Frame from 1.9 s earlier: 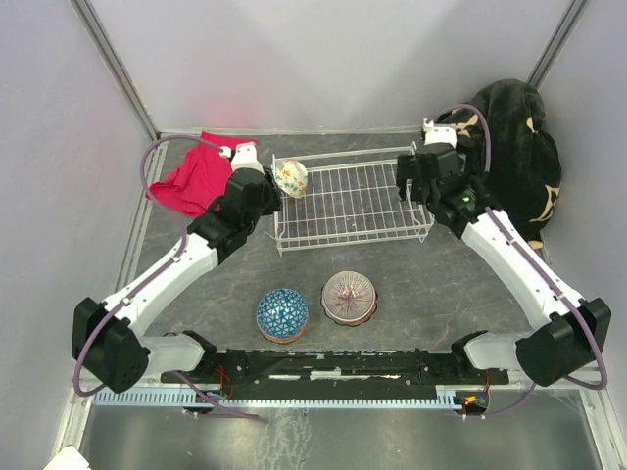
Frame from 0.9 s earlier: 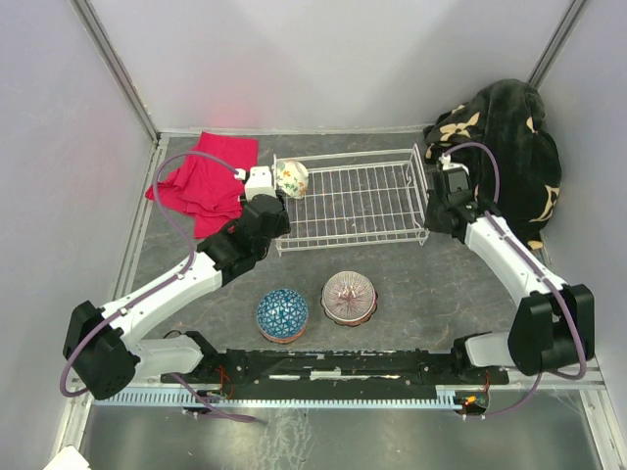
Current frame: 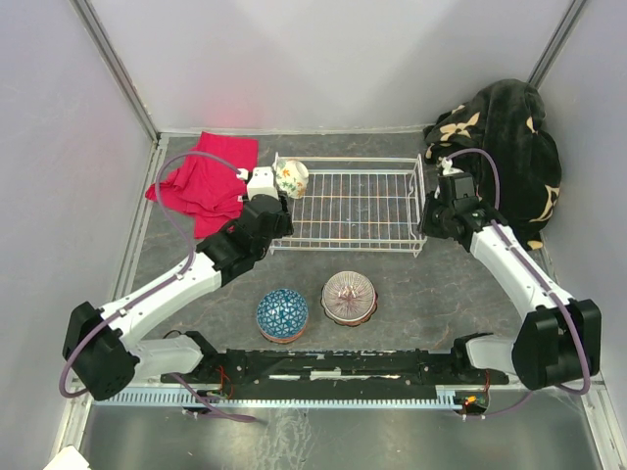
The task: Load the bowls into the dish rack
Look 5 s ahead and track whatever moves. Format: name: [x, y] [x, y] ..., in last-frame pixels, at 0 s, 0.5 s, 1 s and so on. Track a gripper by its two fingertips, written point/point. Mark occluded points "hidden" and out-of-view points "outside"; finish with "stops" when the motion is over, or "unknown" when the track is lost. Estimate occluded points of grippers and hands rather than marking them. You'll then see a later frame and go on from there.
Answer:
robot's left gripper: [272, 213]/[289, 212] [270, 214]/[303, 214] [273, 213]/[307, 215] [280, 215]/[312, 219] [289, 230]/[319, 239] [279, 270]/[311, 282] [281, 301]/[311, 315] [293, 311]/[312, 320] [300, 316]/[308, 320] [305, 316]/[308, 318] [306, 315]/[306, 315]
robot's right gripper: [418, 228]/[424, 229] [408, 210]/[440, 216] [406, 215]/[435, 223] [399, 216]/[424, 225] [398, 218]/[423, 226] stops

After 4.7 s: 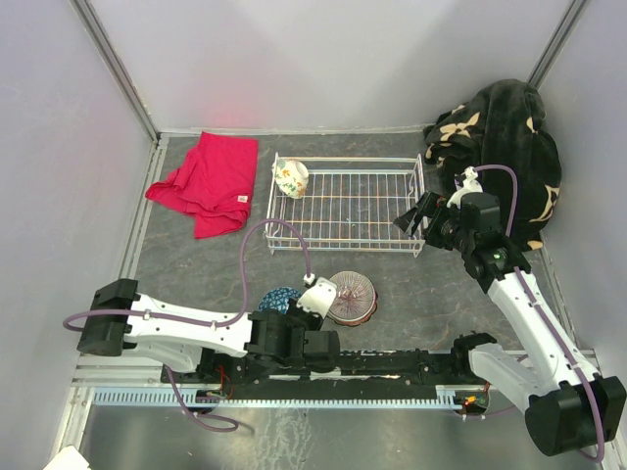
red and white bowl with blue interior: [283, 311] [288, 308] [303, 279] [325, 222] [332, 180] stops
robot's left gripper: [306, 317]/[306, 317] [311, 311]/[311, 311] [321, 291]/[321, 291] [340, 211]/[340, 211] [333, 178]/[333, 178] [341, 169]/[341, 169] [336, 172]/[336, 172] [338, 168]/[338, 168] [337, 171]/[337, 171] [338, 168]/[338, 168] [332, 167]/[332, 167]
robot's right gripper: [396, 220]/[422, 229] [396, 221]/[421, 230] [396, 220]/[421, 229] [412, 224]/[442, 234] [425, 225]/[456, 235] [425, 228]/[456, 237] [423, 231]/[451, 237] [422, 230]/[448, 235] stops

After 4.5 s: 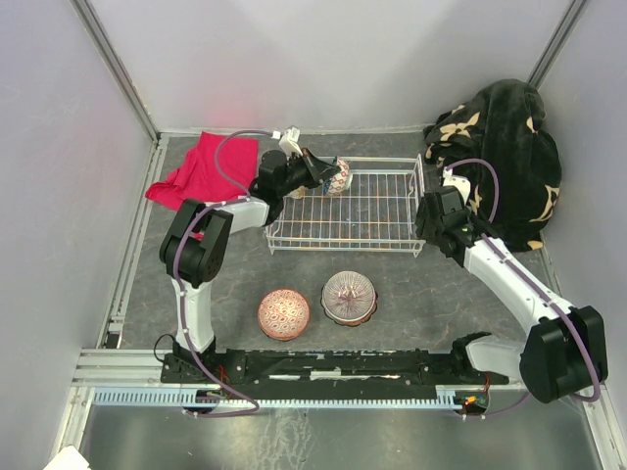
red and white bowl with blue interior: [337, 176] [335, 176] [332, 176] [329, 177] [321, 178] [316, 178] stops
robot's left gripper: [338, 168]/[338, 168] [332, 167]/[332, 167] [326, 167]/[326, 167] [321, 168]/[321, 168] [307, 166]/[307, 166] [298, 171]/[298, 170] [293, 173]/[305, 170] [289, 172]/[303, 167] [279, 161]/[297, 156] [277, 173]/[300, 169] [266, 216]/[295, 216]
robot's right gripper: [421, 230]/[446, 235] [421, 230]/[445, 235] [420, 230]/[445, 235] [419, 230]/[444, 234] [419, 230]/[443, 235] [419, 230]/[443, 235] [419, 230]/[443, 235] [418, 231]/[443, 235] [416, 231]/[441, 235] [412, 227]/[438, 232] [409, 225]/[435, 230]

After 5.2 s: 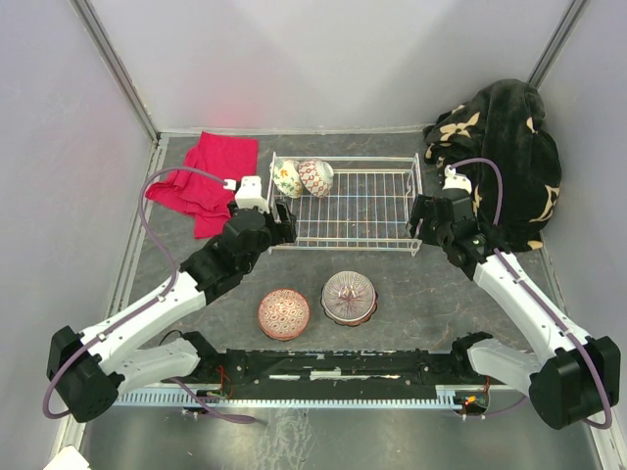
black-dotted white bowl with red interior: [283, 314] [283, 314] [283, 314] [283, 314] [283, 314] [283, 314] [283, 314] [284, 313] [284, 311] [285, 307] [296, 296]
robot's left gripper: [264, 216]/[293, 216] [263, 216]/[295, 216] [263, 216]/[296, 216] [274, 223]/[308, 227] [280, 254]/[313, 264] [284, 297]/[314, 311] [293, 310]/[312, 320] [299, 316]/[308, 320] [303, 314]/[312, 319] [307, 314]/[307, 314] [318, 295]/[318, 295]

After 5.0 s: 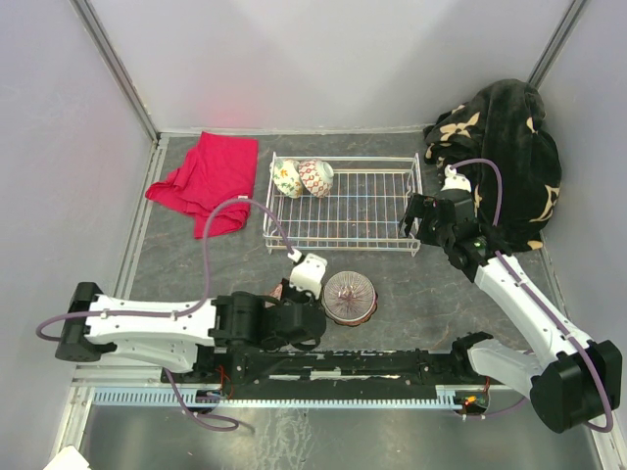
black-dotted white bowl with red interior: [292, 301] [329, 249] [349, 193] [361, 175] [363, 176] [364, 175] [364, 179] [360, 177] [360, 177] stops
robot's left gripper: [316, 298]/[316, 298] [339, 259]/[339, 259] [354, 185]/[354, 185] [369, 167]/[369, 167] [368, 169]/[368, 169] [367, 164]/[367, 164] [367, 170]/[367, 170] [362, 167]/[362, 167] [364, 166]/[364, 166] stops
robot's right gripper: [402, 223]/[433, 229] [402, 223]/[433, 229] [407, 226]/[438, 232] [409, 225]/[440, 232] [409, 228]/[439, 234] [409, 228]/[439, 234] [409, 228]/[439, 234] [409, 228]/[439, 234] [410, 231]/[435, 236] [421, 233]/[424, 234] [422, 233]/[424, 234]

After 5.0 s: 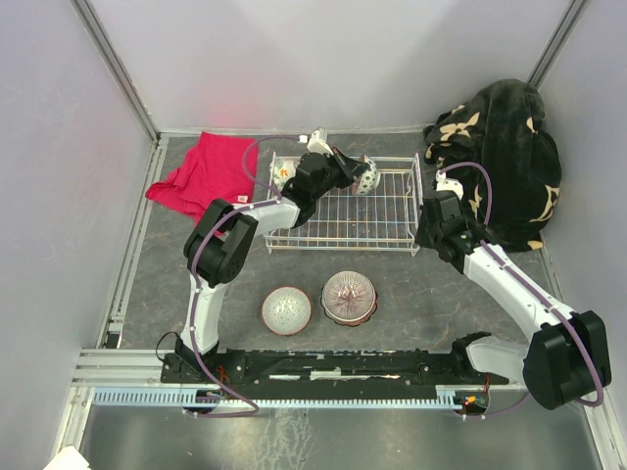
black-dotted white bowl with red interior: [364, 175] [364, 175] [361, 176] [358, 176] [354, 176] [348, 176] stops
robot's left gripper: [367, 165]/[367, 165] [366, 165]/[366, 165] [359, 166]/[359, 166] [354, 167]/[354, 167] [346, 169]/[346, 169] [335, 181]/[335, 181] [327, 190]/[331, 188] [318, 190]/[328, 187] [306, 183]/[324, 178] [280, 189]/[308, 186] [270, 227]/[301, 230]
robot's right gripper: [422, 233]/[424, 234] [422, 233]/[424, 234] [422, 233]/[424, 234] [422, 233]/[424, 234] [422, 233]/[424, 234] [422, 233]/[424, 234] [421, 233]/[424, 234] [421, 233]/[424, 234] [412, 231]/[428, 234] [407, 224]/[436, 230] [401, 225]/[432, 231]

